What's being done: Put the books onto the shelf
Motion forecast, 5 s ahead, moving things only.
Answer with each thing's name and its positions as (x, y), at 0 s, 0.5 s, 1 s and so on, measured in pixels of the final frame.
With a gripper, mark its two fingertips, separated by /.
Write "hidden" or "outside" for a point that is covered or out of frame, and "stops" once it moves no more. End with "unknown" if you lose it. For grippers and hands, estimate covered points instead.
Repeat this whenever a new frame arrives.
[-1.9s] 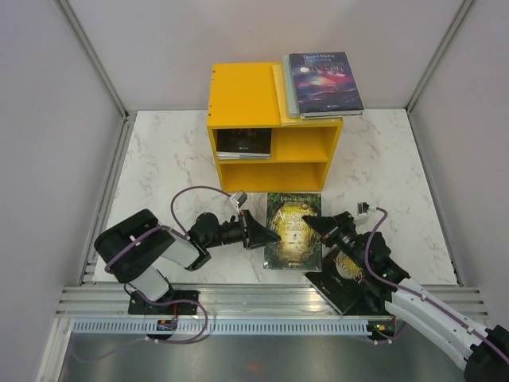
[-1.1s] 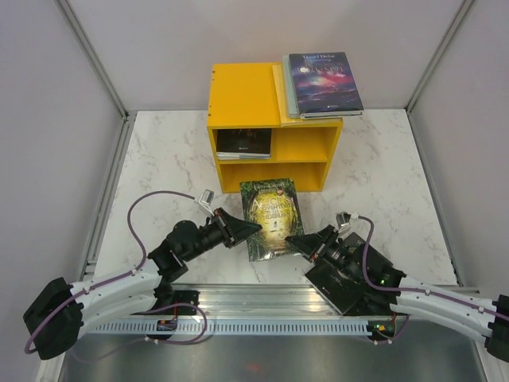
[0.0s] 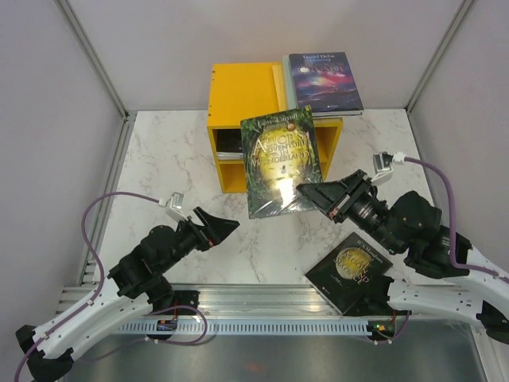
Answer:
green Alice in Wonderland book: (282, 162) (306, 75) (323, 51) (325, 54) (327, 65) (330, 74) stops
black Moon and Sixpence book: (348, 272) (348, 272) (348, 272) (348, 272) (348, 272) (348, 272) (348, 272) (348, 272) (341, 275) (322, 293) (321, 296)
robot's left gripper: (224, 228)/(237, 222) (223, 229)/(236, 223) (220, 230)/(233, 224) (220, 231)/(234, 225) (221, 231)/(235, 225) (220, 231)/(235, 225) (220, 231)/(234, 225) (224, 235)/(241, 230) (229, 235)/(246, 230) (231, 236)/(248, 231) (242, 254)/(258, 250)
robot's right gripper: (299, 185)/(300, 186) (316, 100)/(318, 102) (345, 63)/(346, 66) (350, 60)/(350, 63) (344, 79)/(344, 82) (351, 69)/(356, 94) (361, 77)/(377, 99) (374, 168)/(395, 188) (352, 223)/(370, 244) (285, 238)/(302, 251) (321, 212)/(344, 226)

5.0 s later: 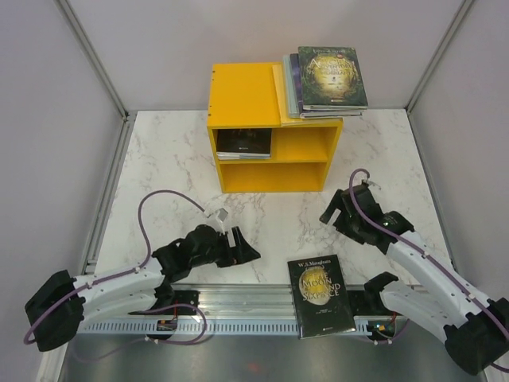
black Moon and Sixpence book: (321, 296) (320, 293) (317, 291) (302, 284) (276, 261) (251, 240) (248, 234) (255, 231) (266, 226) (275, 164) (298, 57)
robot's left gripper: (243, 257)/(259, 254) (278, 281)/(294, 280) (297, 284)/(309, 281) (295, 278)/(297, 276) (248, 234)/(249, 233) (239, 233)/(240, 231) (236, 226)/(237, 224) (241, 224)/(241, 222) (237, 232)/(243, 222) (225, 232)/(236, 223) (224, 233)/(234, 225)
robot's right gripper: (322, 218)/(346, 232) (321, 256)/(345, 269) (320, 259)/(328, 264) (309, 253)/(328, 267) (292, 243)/(306, 255) (277, 247)/(290, 257) (276, 244)/(285, 253) (273, 240)/(274, 243) (281, 241)/(282, 243) (289, 196)/(290, 197) (328, 59)/(328, 63)

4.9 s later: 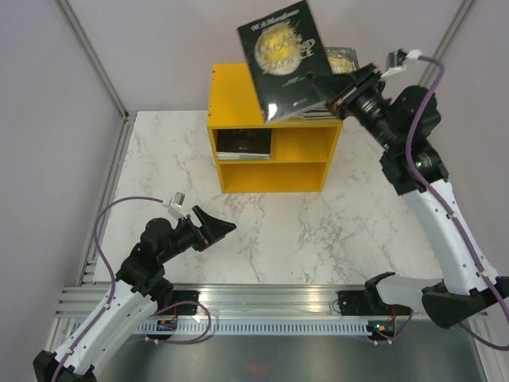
green Alice in Wonderland book: (332, 77) (332, 77) (332, 77) (332, 77) (330, 77) (323, 77) (316, 77) stops
black Moon and Sixpence book: (286, 61) (346, 41) (345, 50) (343, 60) (340, 69) (330, 67) (321, 64) stops
purple Robinson Crusoe book: (325, 84) (325, 84) (325, 84) (325, 84) (324, 83) (318, 83) (311, 82) stops
robot's left gripper: (224, 233)/(234, 225) (224, 234)/(235, 225) (225, 235)/(236, 226) (226, 236)/(237, 227) (226, 236)/(237, 227) (227, 236)/(238, 227) (227, 236)/(238, 227) (227, 236)/(238, 228) (222, 237)/(235, 228) (196, 221)/(216, 210) (167, 214)/(191, 203)
robot's right gripper: (308, 77)/(308, 80) (366, 51)/(366, 55) (360, 69)/(360, 73) (357, 53)/(361, 79) (351, 72)/(367, 94) (354, 69)/(372, 89) (327, 72)/(343, 86) (319, 71)/(340, 87) (361, 72)/(382, 91) (368, 142)/(392, 152) (350, 184)/(369, 190)

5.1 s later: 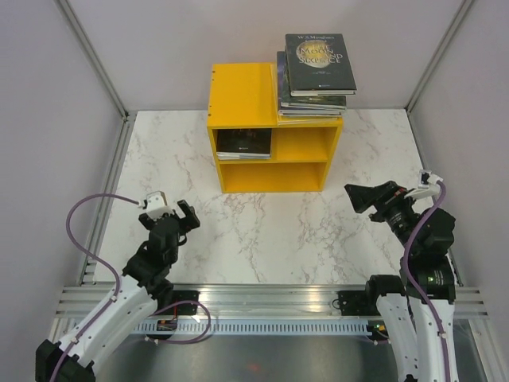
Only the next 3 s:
robot's left gripper: (166, 216)/(190, 207) (162, 200)/(189, 195) (158, 185)/(184, 182) (161, 185)/(187, 183) stops
robot's right gripper: (348, 185)/(366, 190) (340, 191)/(358, 195) (339, 193)/(359, 201) (348, 183)/(370, 192) (350, 185)/(375, 190) (344, 179)/(369, 180) (343, 181)/(368, 181)

